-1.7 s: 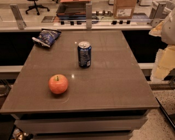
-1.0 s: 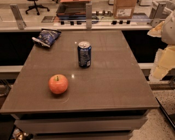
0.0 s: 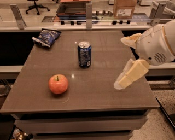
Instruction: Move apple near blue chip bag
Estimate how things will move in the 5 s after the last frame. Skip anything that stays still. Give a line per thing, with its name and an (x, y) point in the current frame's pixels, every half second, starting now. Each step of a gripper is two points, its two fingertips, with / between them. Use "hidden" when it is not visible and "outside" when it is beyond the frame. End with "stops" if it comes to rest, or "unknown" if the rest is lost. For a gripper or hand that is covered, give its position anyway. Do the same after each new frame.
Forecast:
red apple: (59, 84) (59, 84) (59, 84) (59, 84) (59, 84) (59, 84) (58, 85) (58, 85) (57, 85) (57, 83) (60, 75)
robot gripper: (116, 87)/(121, 40) (95, 95)/(103, 49) (81, 100)/(89, 56) (70, 103)/(78, 60) (62, 102)/(69, 60) (58, 103)/(66, 63) (54, 99)/(61, 70) (52, 95)/(57, 76) (52, 95)/(56, 76) (52, 92)/(56, 74) (54, 84)/(59, 67)

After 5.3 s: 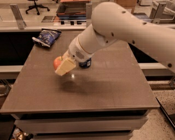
red apple: (62, 65) (62, 50) (61, 36) (64, 31) (67, 33) (68, 35) (67, 35) (63, 38) (60, 42) stops
robot gripper: (57, 73)/(62, 58) (57, 57)/(62, 43) (56, 42)/(60, 30) (60, 37)/(63, 25) (63, 38)/(66, 27) (64, 40)/(67, 29) (63, 41)/(66, 30) (58, 45)/(62, 33) (55, 48)/(60, 37) stops

